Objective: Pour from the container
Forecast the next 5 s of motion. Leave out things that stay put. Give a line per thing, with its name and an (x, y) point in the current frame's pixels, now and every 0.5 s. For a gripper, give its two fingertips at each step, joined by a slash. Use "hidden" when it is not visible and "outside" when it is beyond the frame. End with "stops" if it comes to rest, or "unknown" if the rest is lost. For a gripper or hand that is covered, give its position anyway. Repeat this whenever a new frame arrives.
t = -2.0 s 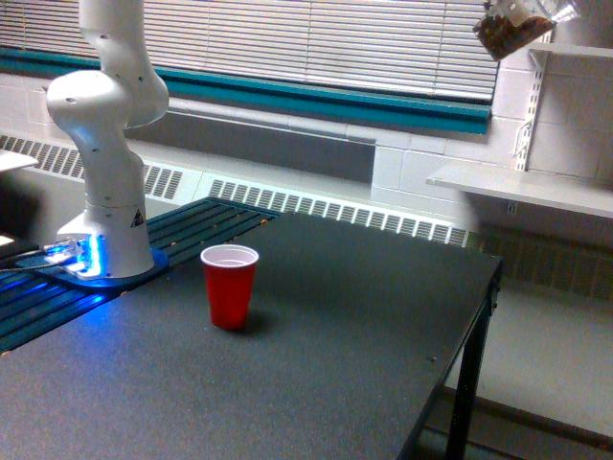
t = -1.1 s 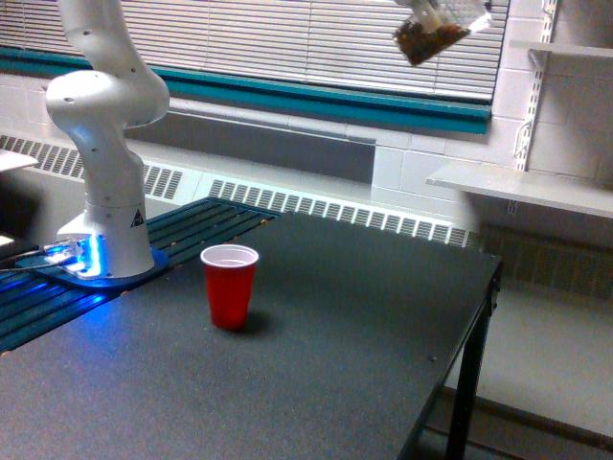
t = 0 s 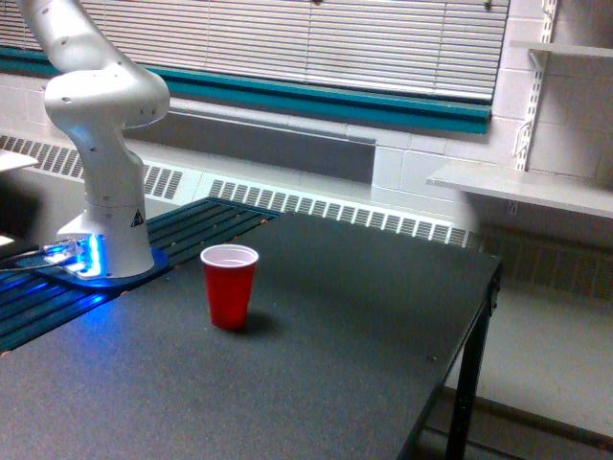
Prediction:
clear plastic cup: (329, 0) (298, 0) (272, 34) (248, 52) (239, 71) (237, 96) (232, 112) (229, 128) (227, 141) (227, 149) (228, 149)
pile of brown almonds: (316, 0) (283, 10) (257, 54) (232, 70) (222, 91) (219, 112) (218, 124) (216, 136) (217, 147) (218, 154) (218, 155)
gripper: outside (294, 1)/(297, 1) (267, 42)/(271, 43) (240, 61)/(244, 61) (233, 85)/(237, 85) (231, 111)/(234, 110) (226, 124)/(230, 123) (223, 137)/(227, 135) (221, 150)/(225, 148) (221, 156)/(225, 155) (223, 155)/(226, 153)

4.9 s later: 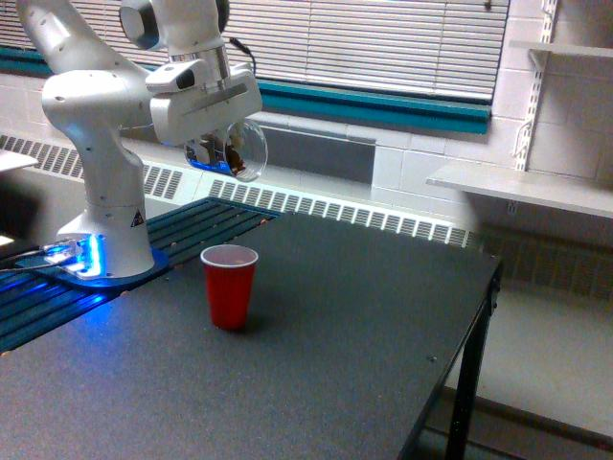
clear plastic cup: (228, 149) (228, 150) (227, 154) (228, 159) (229, 164) (227, 163) (226, 158) (217, 159) (197, 160) (192, 168) (197, 184)
pile of brown almonds: (218, 155) (219, 156) (220, 161) (221, 166) (226, 173) (224, 172) (223, 168) (215, 169) (196, 171) (191, 180) (200, 199)
single brown almond: hidden hidden hidden hidden hidden hidden hidden hidden (208, 223) (181, 294) (160, 341)
gripper: (223, 155)/(226, 154) (222, 155)/(226, 153) (220, 158)/(223, 157) (221, 164)/(225, 163) (223, 168)/(226, 166) (220, 166)/(223, 165) (221, 161)/(224, 160) (211, 163)/(215, 161) (186, 161)/(190, 160) (183, 168)/(187, 167) (191, 188)/(195, 186)

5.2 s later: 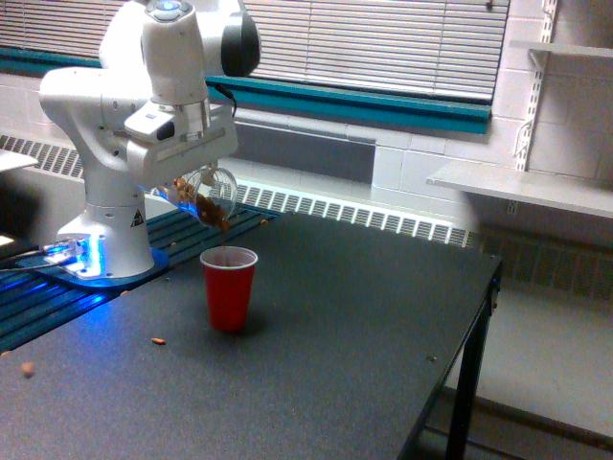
clear plastic cup: (199, 192) (199, 200) (201, 206) (201, 211) (198, 214) (197, 215) (200, 215) (205, 215) (208, 217) (214, 213) (214, 214)
pile of brown almonds: (204, 207) (202, 216) (205, 223) (206, 229) (204, 237) (207, 244) (210, 244) hidden hidden hidden hidden
gripper: (192, 193)/(196, 192) (193, 202)/(196, 201) (193, 207)/(197, 205) (193, 211)/(196, 209) (188, 214)/(191, 212) (187, 215)/(191, 213) (191, 215)/(194, 213) (194, 214)/(197, 212) (196, 215)/(199, 213) stops

